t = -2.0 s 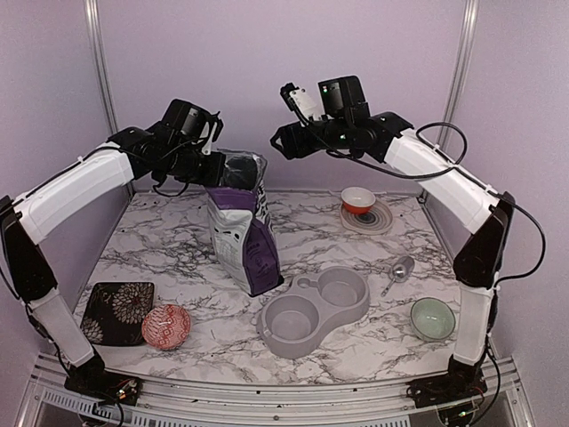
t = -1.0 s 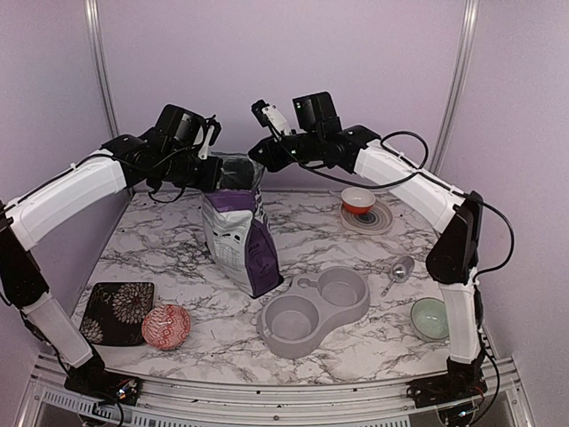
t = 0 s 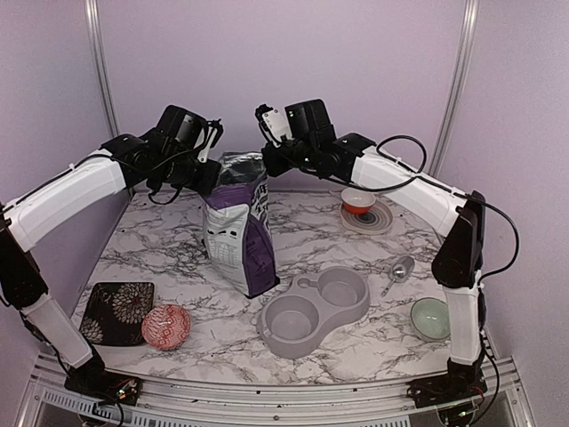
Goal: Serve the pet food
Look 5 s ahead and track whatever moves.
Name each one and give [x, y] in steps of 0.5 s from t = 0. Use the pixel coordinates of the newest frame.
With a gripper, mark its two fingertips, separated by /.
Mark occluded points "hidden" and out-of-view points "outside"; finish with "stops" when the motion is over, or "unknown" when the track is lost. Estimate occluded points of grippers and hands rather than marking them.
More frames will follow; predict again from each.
purple and white pet food bag: [240, 223] [243, 222] [243, 222] [243, 222] [243, 222] [238, 217] [232, 213] stops
robot's left gripper: [211, 176]/[211, 176] [198, 146]/[218, 149] [195, 150]/[218, 150] [201, 175]/[224, 173] [211, 178]/[224, 177] [214, 168]/[214, 168] [205, 158]/[205, 158] [183, 146]/[205, 153] [149, 146]/[183, 153] [126, 145]/[159, 148] [167, 202]/[188, 220]
robot's right gripper: [268, 154]/[268, 154] [271, 154]/[278, 151] [265, 150]/[288, 141] [295, 155]/[322, 146] [310, 192]/[336, 183] [317, 200]/[343, 191] [316, 201]/[341, 192] [310, 199]/[335, 190] [305, 195]/[330, 187] [308, 210]/[332, 203] [313, 226]/[337, 218]

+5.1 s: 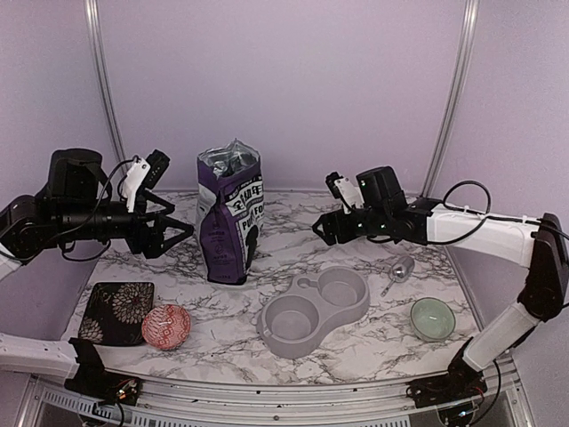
grey double pet bowl: [314, 310] [314, 310] [315, 310] [315, 309] [316, 309] [316, 309] [316, 307] [319, 292] [327, 265] [335, 249] [333, 248]
robot's left gripper: [174, 210]/[193, 231] [213, 258]/[227, 284] [233, 267]/[247, 294] [246, 280]/[259, 302] [264, 279]/[279, 298] [273, 283]/[288, 300] [278, 299]/[283, 306] [282, 293]/[286, 295] [295, 274]/[299, 275] [311, 265]/[316, 264] [315, 266]/[319, 265]
robot's right gripper: [315, 228]/[339, 220] [328, 250]/[352, 244] [359, 267]/[392, 270] [363, 287]/[398, 290] [364, 282]/[399, 286] [365, 277]/[398, 283] [366, 274]/[398, 280] [369, 270]/[402, 277] [370, 268]/[402, 277] [373, 267]/[405, 276] [376, 264]/[407, 274]

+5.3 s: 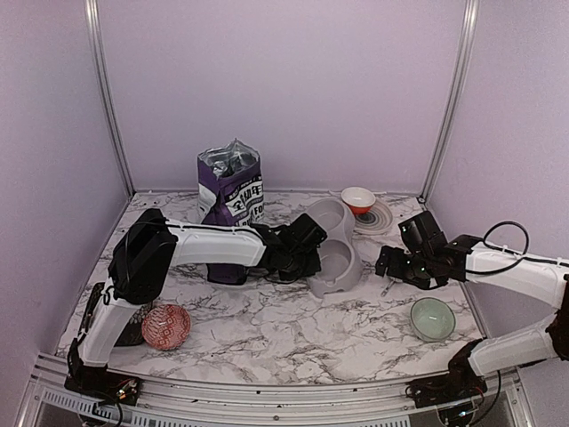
grey double pet bowl: [333, 248] [335, 254] [334, 254] [331, 262] [335, 272] [340, 274] stops
metal scoop: [399, 273] [399, 273] [399, 273] [399, 273] [399, 273] [399, 273] [399, 273] [400, 273] [401, 271] [403, 258] [404, 220]
robot's left gripper: [306, 271]/[310, 270] [305, 271]/[316, 267] [303, 273]/[317, 269] [295, 284]/[309, 280] [304, 291]/[317, 288] [314, 272]/[326, 267] [312, 272]/[325, 267] [300, 258]/[313, 255] [291, 270]/[304, 268] [293, 264]/[306, 263] [294, 263]/[306, 263]
robot's right gripper: [378, 264]/[409, 274] [380, 267]/[412, 277] [381, 269]/[413, 278] [380, 272]/[412, 281] [381, 273]/[412, 282] [382, 271]/[413, 282] [378, 283]/[404, 290] [384, 281]/[401, 286] [390, 280]/[396, 281] [400, 273]/[401, 274] [409, 239]/[411, 240]

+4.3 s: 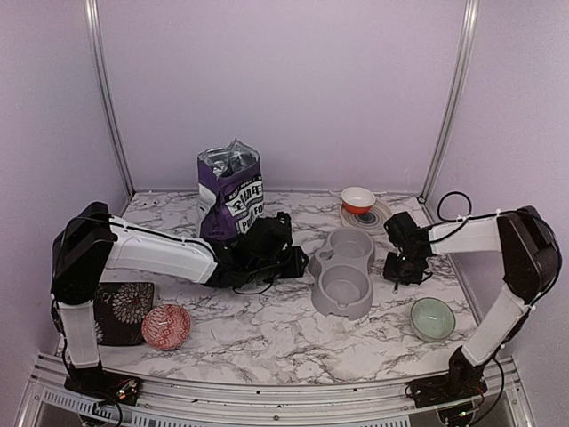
metal scoop: [403, 270] [404, 233] [405, 196] [386, 164] [348, 153] [327, 154] [321, 156] [317, 164] [309, 177] [300, 195] [299, 212]
robot's left gripper: [293, 262]/[306, 260] [292, 266]/[305, 266] [299, 253]/[311, 254] [313, 237]/[324, 238] [322, 212]/[329, 213] [326, 212]/[330, 211] [326, 204]/[326, 204] [317, 222]/[318, 222] [306, 226]/[307, 227] [279, 239]/[281, 242] [261, 243]/[264, 246]
robot's right gripper: [397, 278]/[398, 279] [406, 256]/[408, 256] [411, 209]/[412, 209] [383, 180]/[384, 180] [338, 177]/[338, 177] [314, 184]/[315, 185] [312, 181]/[312, 182] [308, 193]/[322, 192] [339, 187]/[362, 184] [348, 178]/[369, 175] [335, 188]/[349, 186]

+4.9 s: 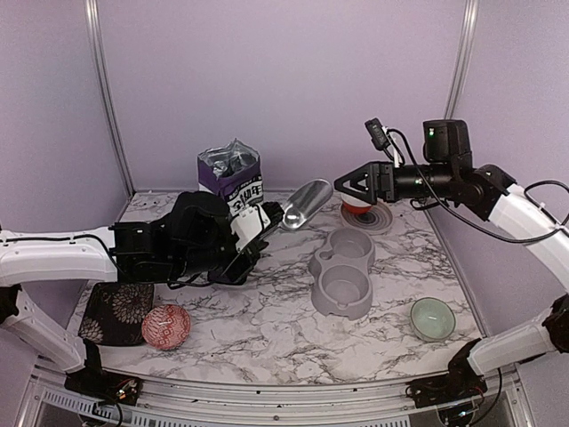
metal scoop: [300, 210] [295, 223] [292, 235] [293, 240] [296, 243] [297, 241] [304, 231] [309, 215] [313, 197] [305, 197] [301, 197]
robot's left gripper: [264, 242]/[266, 245] [253, 252]/[254, 256] [253, 247]/[255, 251] [256, 252]/[257, 256] [259, 254]/[261, 258] [257, 246]/[264, 264] [254, 235]/[271, 270] [232, 197]/[255, 228] [255, 194]/[263, 212] [270, 194]/[273, 204] [275, 191]/[278, 197]
robot's right gripper: [335, 185]/[351, 184] [326, 204]/[336, 204] [320, 229]/[328, 229] [307, 238]/[311, 239] [309, 243]/[310, 243] [310, 241]/[310, 241] [322, 229]/[322, 229] [326, 208]/[326, 208] [326, 196]/[326, 195] [315, 195]/[315, 195] [311, 197]/[312, 197]

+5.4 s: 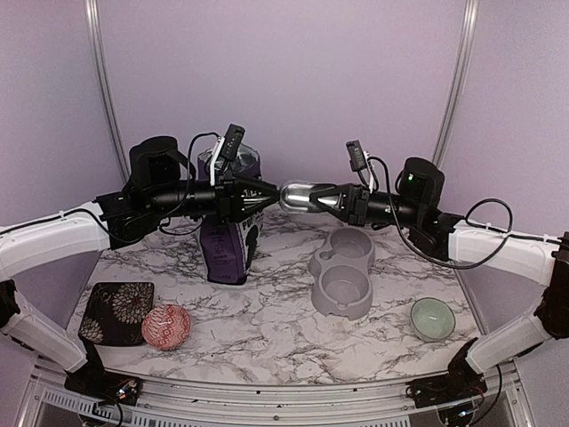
metal scoop: [299, 197] [299, 197] [297, 198] [298, 198] [298, 200] [298, 200] [298, 200] [295, 196] [245, 162] [185, 150] [168, 172]
robot's left gripper: [276, 191]/[279, 196] [274, 192]/[279, 198] [275, 200]/[280, 205] [274, 199]/[280, 205] [274, 199]/[278, 203] [275, 200]/[278, 202] [276, 201]/[278, 202] [273, 198]/[275, 199] [231, 168]/[234, 169] [168, 154]/[172, 155] [153, 179]/[157, 180]
robot's right gripper: [310, 197]/[311, 197] [310, 198]/[311, 197] [309, 199]/[309, 199] [310, 198]/[310, 198] [310, 201]/[310, 200] [310, 201]/[310, 200] [310, 200]/[310, 200] [308, 193]/[314, 191] [314, 153]/[325, 154] [277, 143]/[295, 150] [243, 153]/[259, 158]

